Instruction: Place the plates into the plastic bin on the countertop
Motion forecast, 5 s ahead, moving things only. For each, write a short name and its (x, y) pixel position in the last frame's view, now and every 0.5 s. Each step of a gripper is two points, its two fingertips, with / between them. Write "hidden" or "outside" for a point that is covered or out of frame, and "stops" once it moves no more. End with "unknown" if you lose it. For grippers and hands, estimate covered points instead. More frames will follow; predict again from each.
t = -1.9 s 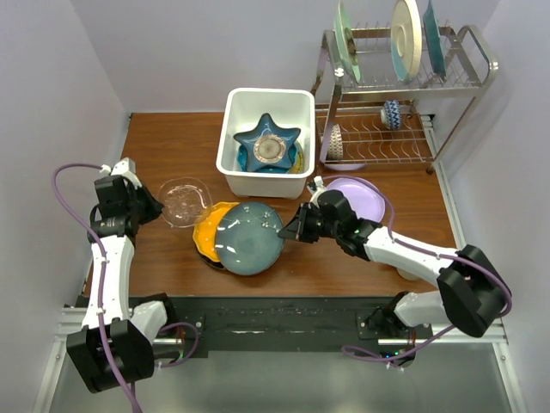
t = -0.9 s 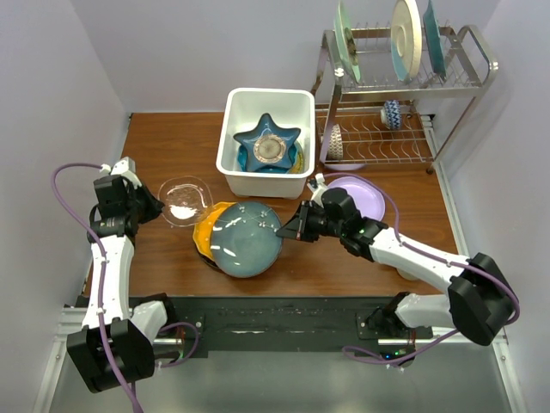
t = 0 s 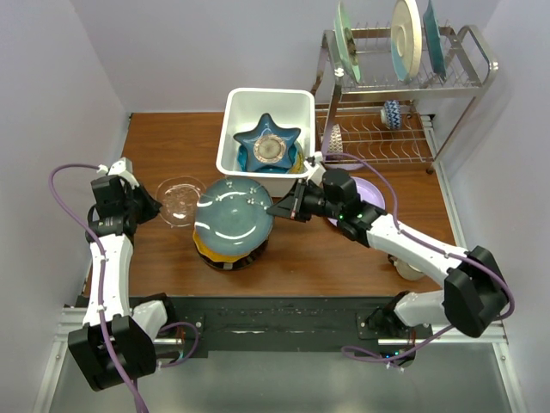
teal round plate: (235, 216) (236, 194) (240, 171) (250, 150) (259, 136) (264, 134) (266, 137) (267, 139) (263, 140) (263, 148) (263, 150)
robot's right gripper: (269, 210)/(269, 211) (268, 193)/(268, 193) (276, 175)/(277, 175) (282, 156)/(282, 156) (289, 142)/(289, 143) (291, 143)/(291, 143) (292, 145)/(292, 145) (292, 146)/(293, 147) (288, 136)/(293, 143) (294, 137)/(300, 146) (301, 129)/(310, 140)

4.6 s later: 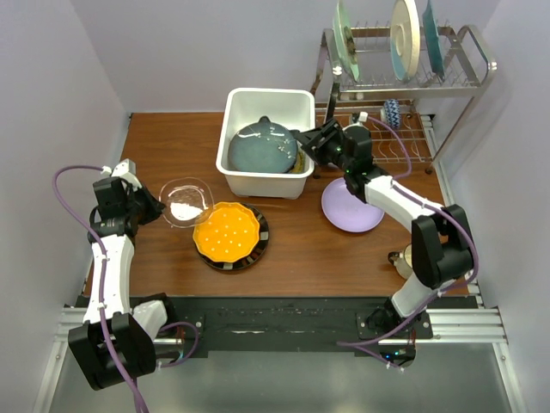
robot's right gripper: (296, 135)/(302, 145) (302, 132)/(310, 142) (297, 164)/(308, 172) (269, 198)/(281, 203) (263, 216)/(274, 219) (258, 231)/(269, 232) (258, 239)/(268, 239) (254, 234)/(264, 235) (254, 232)/(263, 233) (250, 234)/(259, 234) (251, 232)/(251, 232)

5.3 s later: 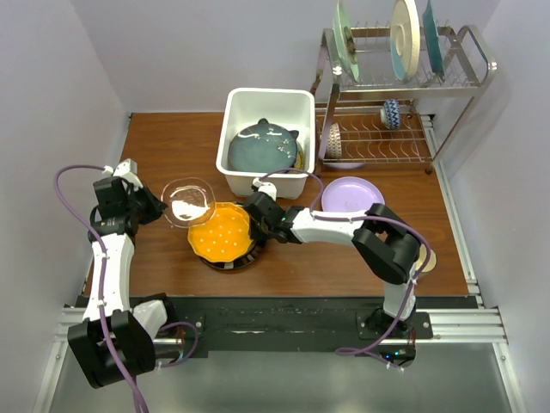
orange polka-dot plate: (221, 231) (231, 235) (240, 240) (247, 241) (249, 240) (245, 241) (240, 240) (237, 239) (236, 238) (238, 238) (245, 239)
robot's right gripper: (252, 232)/(252, 232) (260, 232)/(261, 232) (270, 230)/(270, 230) (277, 230)/(277, 230) (280, 227)/(280, 227) (278, 231)/(278, 231) (268, 234)/(269, 234) (261, 232)/(269, 232) (260, 236)/(268, 236) (267, 235)/(267, 235) (274, 236)/(274, 236)

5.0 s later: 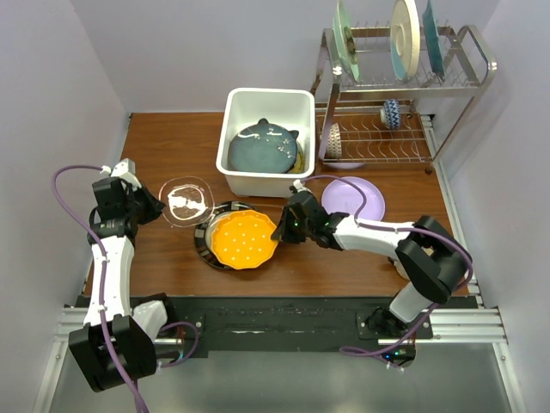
orange polka-dot plate: (245, 239) (247, 237) (246, 236) (241, 232) (235, 222) (229, 204) (231, 181) (239, 158) (247, 148) (250, 143) (252, 139)
robot's right gripper: (273, 236)/(274, 236) (276, 233)/(277, 233) (276, 232)/(276, 232) (272, 228)/(272, 228) (266, 218)/(267, 218) (260, 201)/(261, 201) (264, 180)/(264, 180) (273, 157)/(273, 157) (280, 150)/(281, 151) (282, 146)/(282, 146) (283, 144)/(283, 144)

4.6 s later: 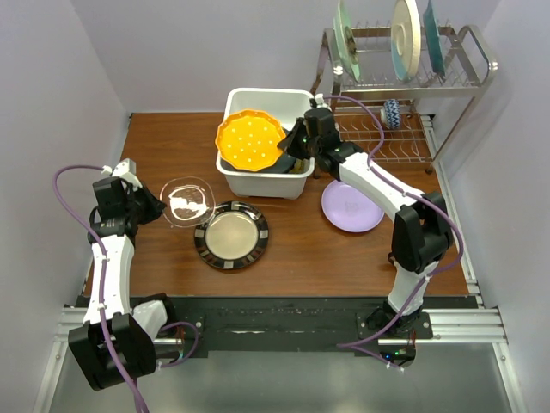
teal round plate: (261, 151) (261, 151) (261, 151) (261, 151) (261, 151) (261, 151) (261, 151) (260, 151) (256, 150) (249, 148) (246, 148)
white plastic bin: (266, 142) (266, 142) (266, 142) (266, 143) (266, 143) (266, 143) (265, 143) (263, 143) (259, 142) (253, 141) (250, 141)
robot's right gripper: (282, 144)/(282, 145) (283, 144)/(284, 144) (286, 144)/(287, 145) (288, 150)/(288, 150) (278, 139)/(290, 146) (276, 138)/(291, 148) (274, 127)/(289, 137) (274, 121)/(288, 130) (271, 125)/(284, 136) (261, 120)/(273, 130) (260, 120)/(271, 130)

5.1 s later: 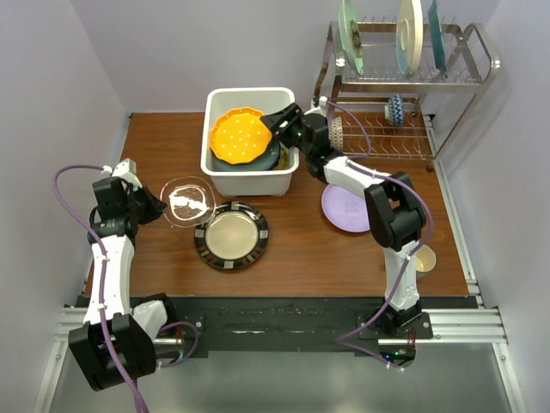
black-rimmed cream plate: (231, 235) (231, 235) (231, 235) (231, 235) (231, 235) (231, 235) (231, 235) (231, 235) (235, 236) (241, 239) (259, 252)
clear glass plate: (188, 202) (188, 202) (188, 202) (188, 202) (188, 203) (189, 203) (188, 203) (186, 203) (182, 206) (179, 210) (184, 217)
robot's left gripper: (165, 204)/(165, 204) (165, 204)/(165, 204) (165, 204)/(165, 204) (165, 204)/(165, 204) (165, 204)/(165, 204) (165, 206)/(165, 206) (166, 205)/(166, 205) (163, 205)/(163, 205) (158, 210)/(158, 210) (157, 212)/(157, 212) (163, 219)/(163, 219)
robot's right gripper: (260, 120)/(270, 129) (262, 126)/(271, 136) (261, 132)/(273, 141) (259, 133)/(275, 137) (256, 145)/(271, 147) (255, 205)/(270, 202) (270, 236)/(283, 237) (262, 236)/(270, 239) (258, 235)/(259, 235) (269, 236)/(269, 237) (287, 247)/(287, 247)

